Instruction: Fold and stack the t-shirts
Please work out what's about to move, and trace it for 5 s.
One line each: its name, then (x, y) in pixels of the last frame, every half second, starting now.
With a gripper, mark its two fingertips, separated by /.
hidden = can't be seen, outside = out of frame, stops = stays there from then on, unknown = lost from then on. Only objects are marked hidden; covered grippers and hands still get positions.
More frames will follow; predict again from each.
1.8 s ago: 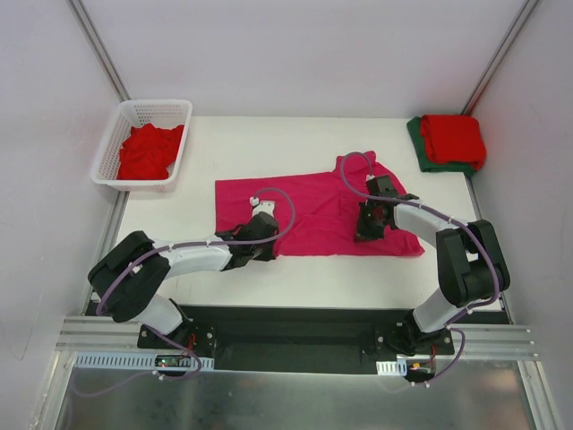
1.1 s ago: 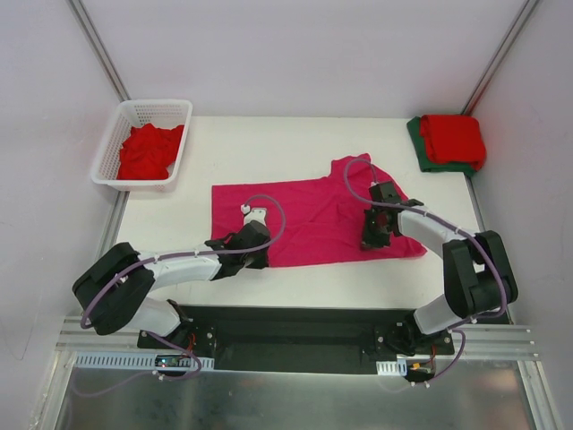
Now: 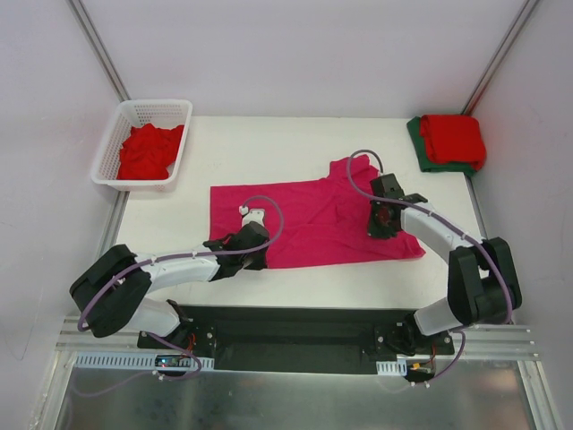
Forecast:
pink t-shirt: (318, 220) (318, 222) (319, 226) (319, 227) (318, 228) (318, 229) (313, 235) stops
robot's left gripper: (261, 260)/(262, 260) (261, 260)/(261, 260) (261, 260)/(261, 260) (260, 262)/(261, 262) (258, 265)/(259, 265) (257, 265)/(257, 265) (255, 270)/(255, 270) (246, 260)/(249, 260) (227, 229)/(238, 229) (208, 197)/(220, 195) (199, 197)/(211, 194)
robot's right gripper: (374, 236)/(374, 236) (378, 245)/(378, 245) (378, 259)/(378, 259) (380, 261)/(380, 261) (381, 263)/(381, 263) (386, 265)/(386, 265) (394, 261)/(394, 261) (392, 233)/(401, 235) (375, 198)/(384, 201) (365, 190)/(375, 193) (360, 170)/(369, 174)

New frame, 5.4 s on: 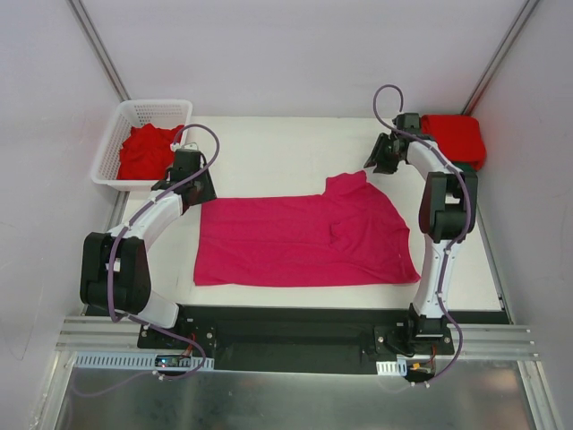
robot's right gripper: (366, 166)/(374, 171) (359, 171)/(368, 177) (358, 176)/(358, 176) (354, 174)/(354, 174) (335, 196)/(341, 199) (338, 211)/(351, 214) (330, 216)/(344, 213) (322, 227)/(336, 221) (318, 218)/(332, 212) (319, 221)/(330, 216) (325, 219)/(325, 219)

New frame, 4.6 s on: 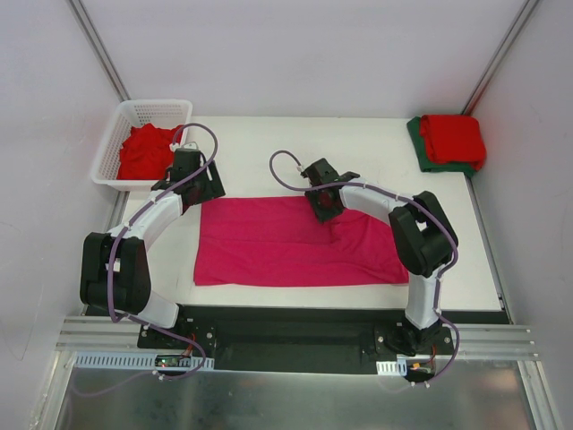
robot's left gripper: (200, 197)/(221, 191) (199, 197)/(221, 191) (195, 200)/(214, 195) (197, 201)/(214, 197) (195, 201)/(210, 197) (200, 197)/(213, 193) (200, 199)/(211, 196) (204, 199)/(206, 198) (205, 199)/(205, 199) (202, 194)/(202, 194) (198, 209)/(198, 209)
robot's right gripper: (322, 220)/(328, 218) (325, 219)/(326, 219) (326, 220)/(326, 220) (326, 219)/(326, 219) (327, 219)/(327, 219) (328, 219)/(328, 219) (328, 219)/(328, 219) (329, 218)/(329, 218) (331, 215)/(331, 215) (356, 195)/(356, 195) (381, 201)/(381, 201)

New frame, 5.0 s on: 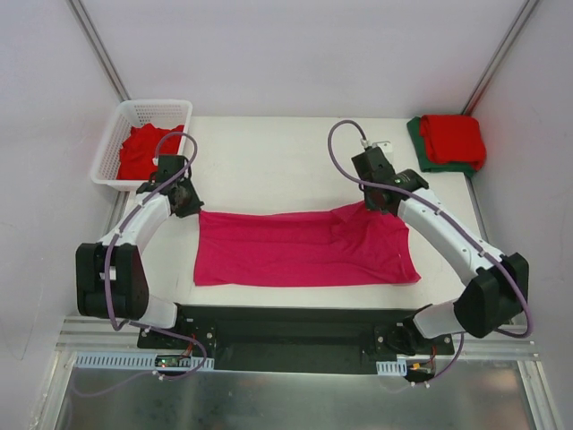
pink t-shirt: (307, 248) (307, 252) (307, 256) (307, 257) (307, 258) stops
robot's left gripper: (198, 209)/(198, 209) (196, 215)/(197, 215) (195, 227)/(195, 227) (198, 242)/(198, 241) (197, 246)/(198, 246) (196, 248)/(196, 248) (196, 251)/(197, 251) (201, 261)/(202, 260) (202, 260)/(203, 259) (195, 251)/(199, 249) (195, 247)/(198, 244)
robot's right gripper: (381, 201)/(381, 201) (398, 218)/(398, 218) (397, 242)/(397, 242) (391, 252)/(391, 252) (397, 258)/(397, 258) (405, 259)/(405, 259) (404, 260)/(404, 260) (397, 263)/(397, 263) (388, 267)/(394, 267) (379, 265)/(400, 264) (364, 252)/(381, 252)

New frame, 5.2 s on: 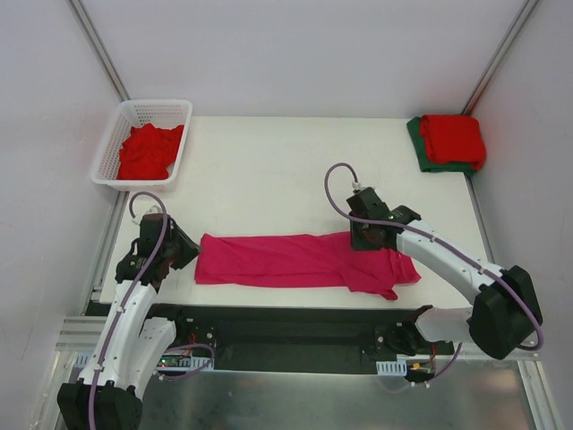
robot's left gripper: (196, 252)/(200, 248) (197, 257)/(202, 253) (198, 264)/(204, 259) (197, 267)/(203, 263) (199, 267)/(199, 266) (199, 268)/(199, 267) (200, 275)/(201, 275) (194, 282)/(196, 280) (184, 273)/(196, 263) (211, 237)/(220, 232) (240, 244)/(246, 243)
robot's right gripper: (354, 247)/(362, 247) (342, 248)/(342, 248) (341, 247)/(341, 247) (340, 249)/(340, 249) (336, 248)/(336, 248) (334, 249)/(334, 249) (333, 249)/(333, 249) (332, 248)/(332, 248) (333, 247)/(333, 247) (352, 235)/(352, 235) (354, 242)/(354, 242)

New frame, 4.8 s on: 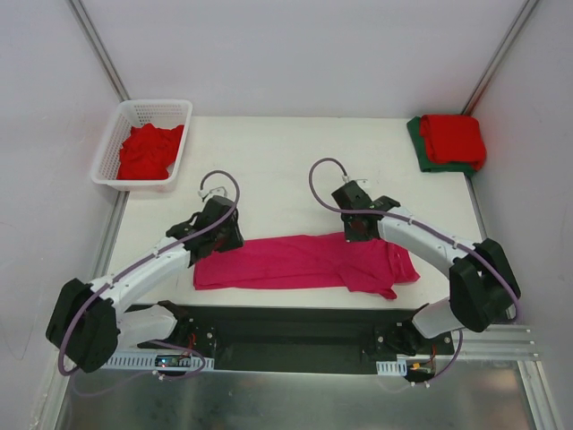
pink t-shirt: (310, 263) (310, 263) (310, 263) (311, 256) (311, 246) (310, 241) stops
robot's left gripper: (235, 241)/(241, 240) (245, 247)/(246, 247) (244, 262)/(245, 262) (251, 257)/(251, 257) (243, 246)/(244, 246) (236, 238)/(237, 238) (233, 227)/(233, 227) (271, 227)/(272, 227) (298, 224)/(298, 224) (305, 231)/(305, 231) (307, 230)/(307, 230)
robot's right gripper: (356, 237)/(356, 237) (352, 245)/(352, 245) (349, 249)/(349, 249) (345, 243)/(345, 243) (349, 232)/(349, 232) (350, 228)/(350, 228) (354, 227)/(354, 227) (363, 219)/(363, 219) (373, 220)/(373, 220) (376, 223)/(376, 223) (374, 228)/(374, 228)

